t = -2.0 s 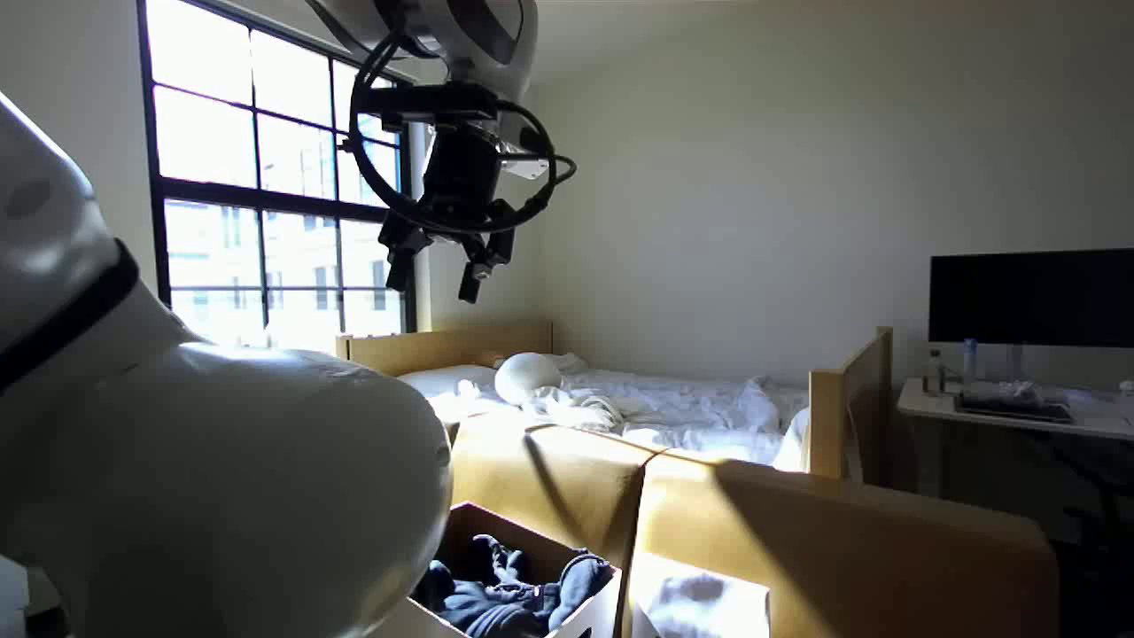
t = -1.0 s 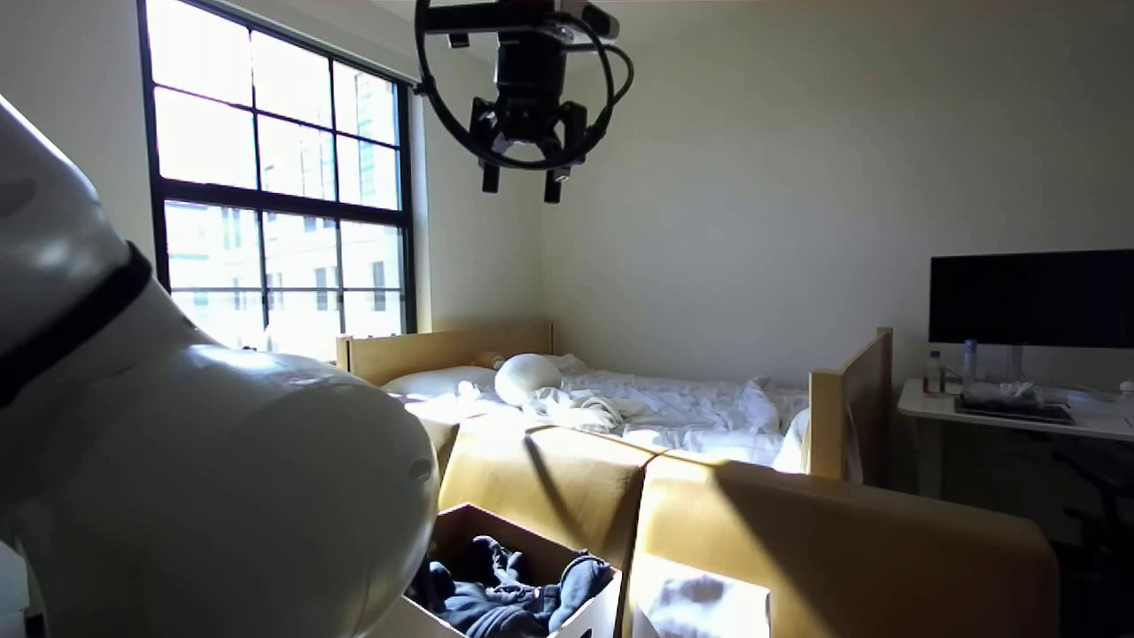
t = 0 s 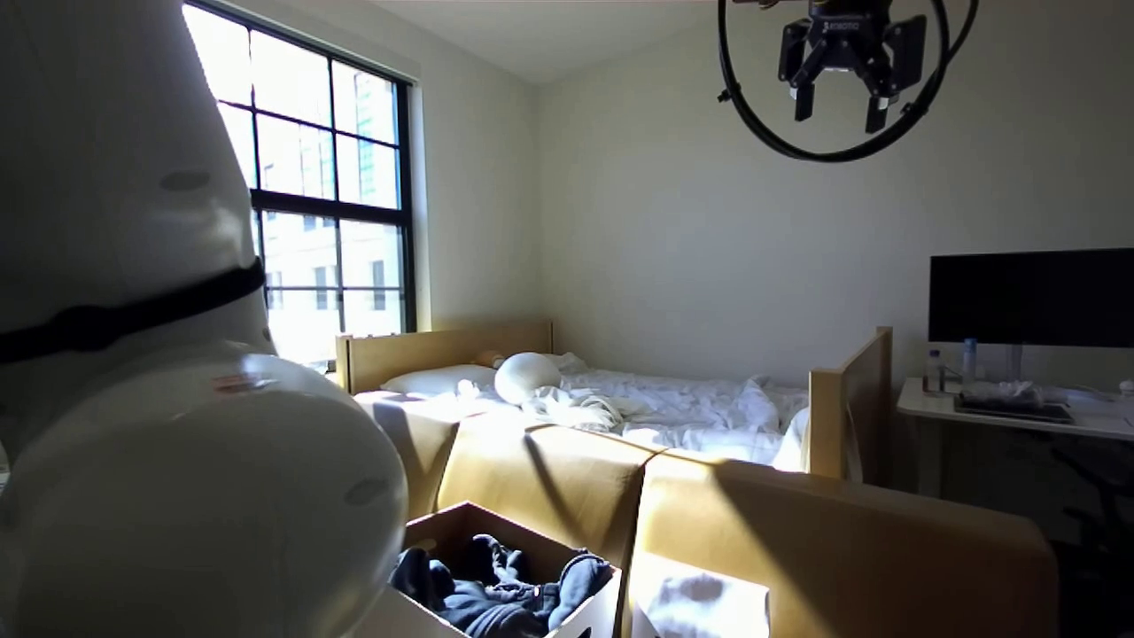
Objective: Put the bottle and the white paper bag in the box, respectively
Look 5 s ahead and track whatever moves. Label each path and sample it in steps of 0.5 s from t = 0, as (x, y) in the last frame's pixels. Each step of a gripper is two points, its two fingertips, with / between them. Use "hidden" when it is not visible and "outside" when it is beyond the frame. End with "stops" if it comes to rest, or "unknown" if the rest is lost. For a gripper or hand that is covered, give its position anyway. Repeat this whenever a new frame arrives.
gripper: (872, 132)/(807, 122) (873, 137)/(810, 125) (1046, 222)/(973, 198) (1088, 265)/(1013, 238) (1069, 260)/(1003, 231) (1105, 363)/(1053, 329) outside/(1125, 468) outside outside outside outside

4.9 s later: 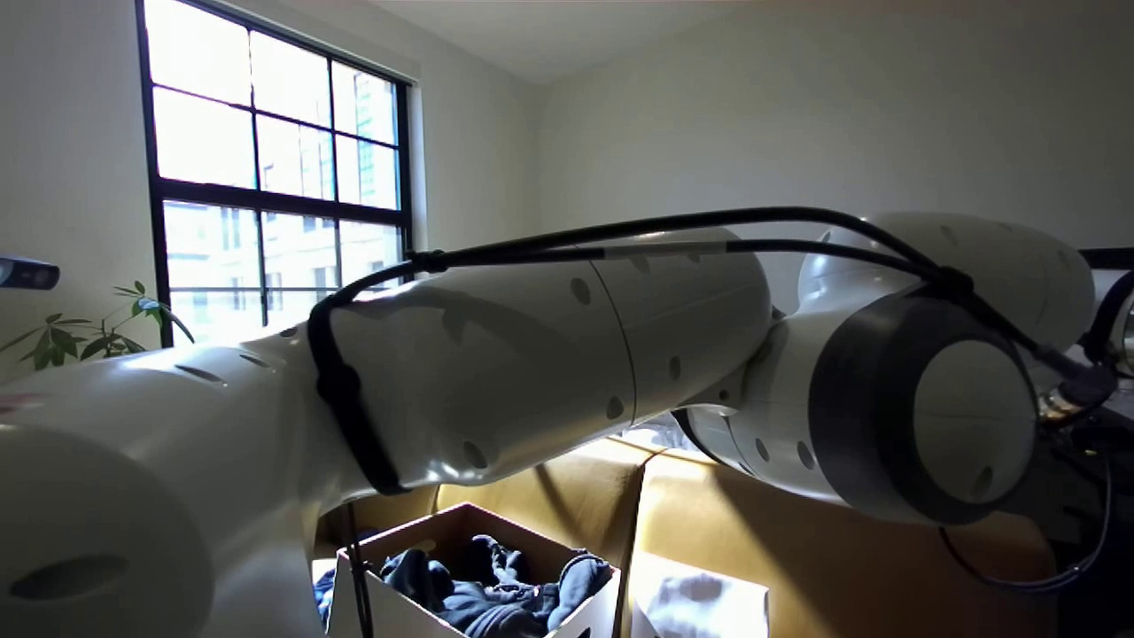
clear water bottle with blue cap: hidden hidden hidden hidden (1099, 509) (1065, 522) (1038, 532) (1038, 532) (1028, 524) (951, 464) (877, 419)
gripper: outside outside outside outside outside (1058, 462)/(1023, 455) (1059, 466)/(1023, 459) (1059, 466)/(1023, 459) (1049, 462)/(1013, 455) (975, 386)/(944, 384) (897, 370)/(870, 366)

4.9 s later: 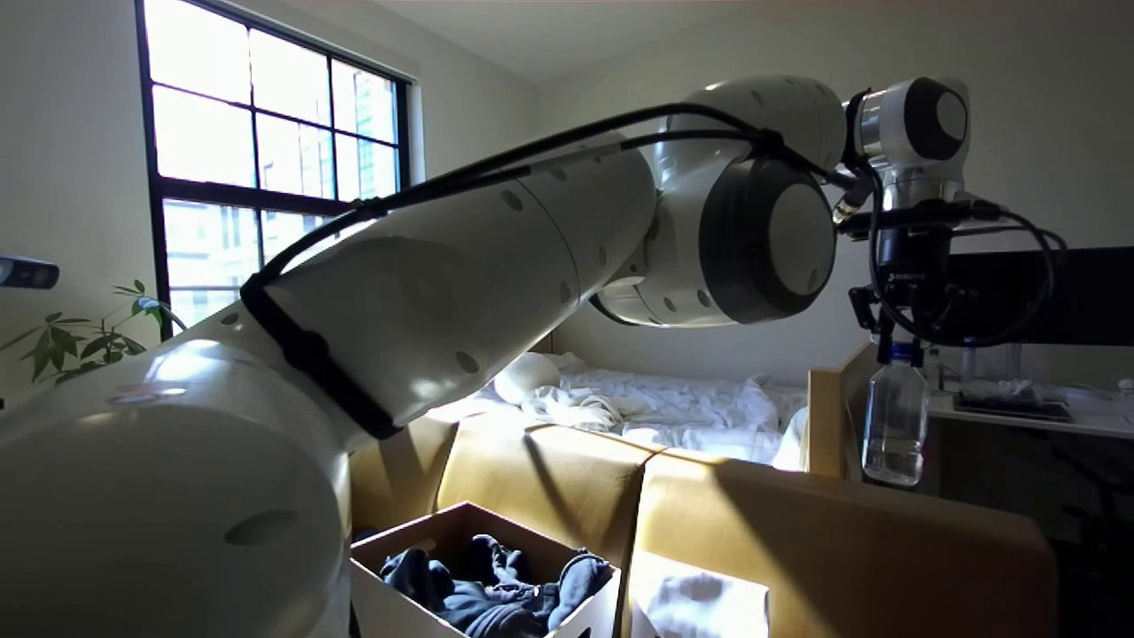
clear water bottle with blue cap: (895, 420) (827, 415) (758, 410) (693, 406) (660, 410) (572, 443) (502, 476) (498, 519) (514, 565) stops
gripper: (918, 368)/(889, 365) (888, 373)/(861, 369) (821, 372)/(797, 369) (710, 363)/(690, 361) (687, 366)/(668, 365) (618, 402)/(601, 400) (505, 438)/(489, 436) (516, 461)/(499, 460) (545, 432)/(515, 431) (601, 411)/(566, 404) (649, 509)/(604, 494)

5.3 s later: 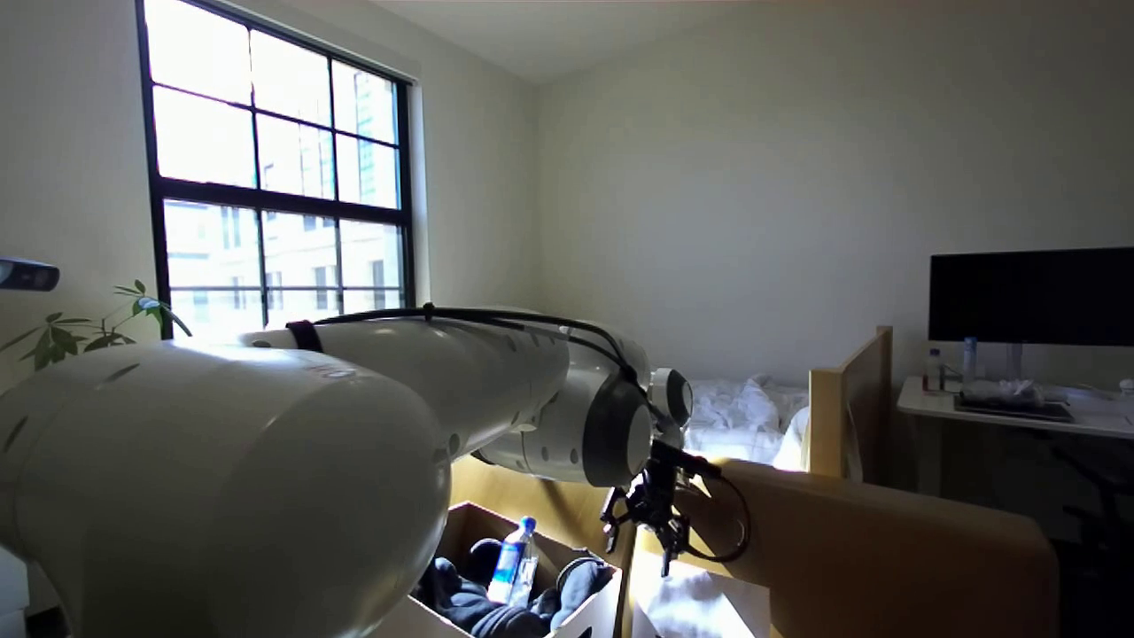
gripper: (663, 574)/(613, 553) (657, 610)/(606, 578) (650, 606)/(601, 571) (661, 585)/(619, 542) (660, 575)/(625, 526) (656, 571)/(624, 522) (674, 580)/(642, 529) (687, 591)/(650, 541) (672, 577)/(642, 529) (666, 568)/(643, 523) (668, 567)/(645, 524)

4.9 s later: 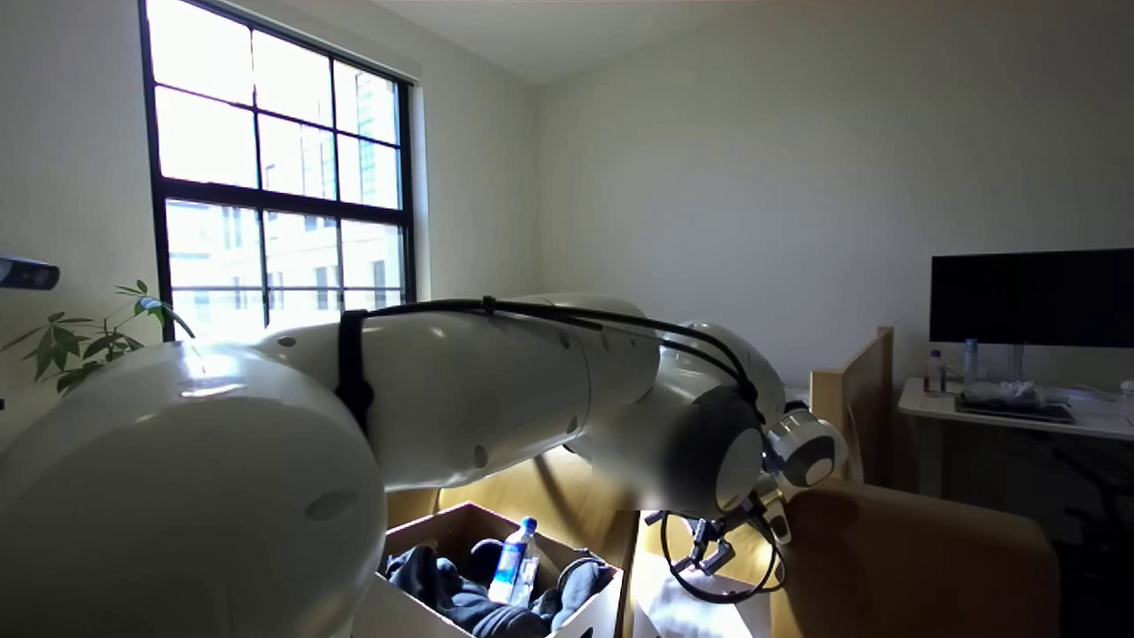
white paper bag with black text: (700, 624) (700, 624) (700, 624) (702, 625) (705, 626) (709, 627) (714, 629) (722, 624) (736, 603) (750, 583) (737, 553)
gripper: (671, 573)/(648, 527) (674, 576)/(655, 537) (686, 589)/(669, 555) (702, 608)/(681, 577) (721, 629)/(697, 603) (718, 632)/(707, 621) (719, 631)/(718, 630) (739, 621)/(739, 621) (763, 569)/(763, 569) (749, 525)/(748, 524) (733, 488)/(733, 487)

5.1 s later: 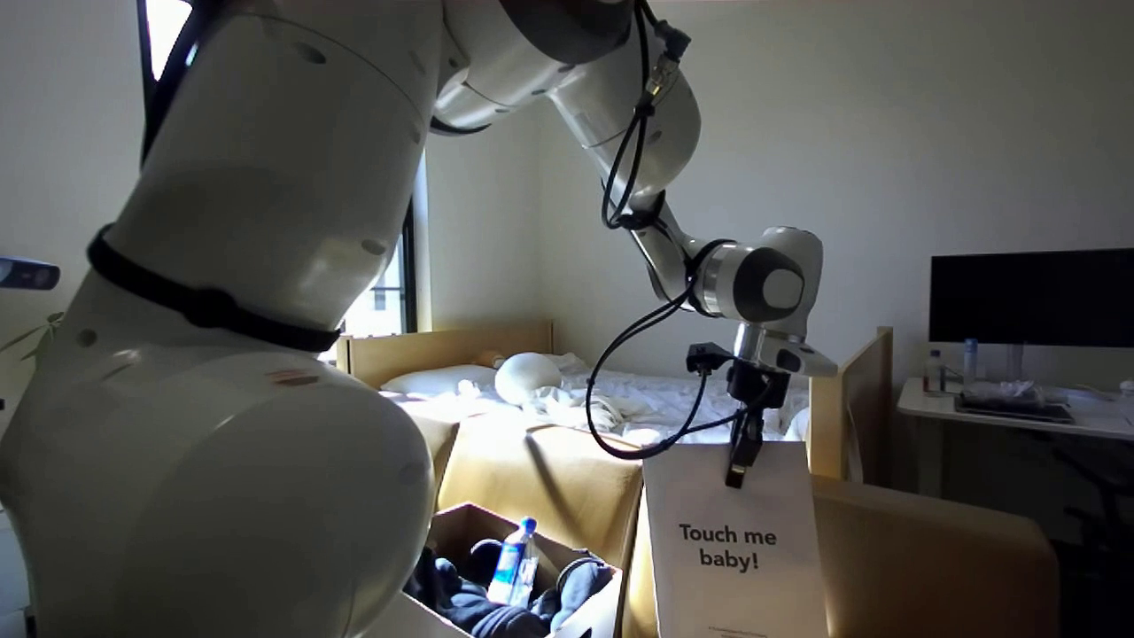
white paper bag with black text: (735, 549) (777, 490) (728, 369) (585, 425) (511, 480) (500, 490) (508, 506) (519, 526) stops
gripper: (733, 487)/(733, 487) (758, 439)/(757, 439) (702, 317)/(702, 317) (586, 371)/(586, 370) (527, 437)/(527, 437) (517, 442)/(517, 442) (545, 470)/(545, 470) (549, 483)/(549, 483) (567, 486)/(566, 478) (624, 425)/(621, 406) (712, 404)/(706, 381)

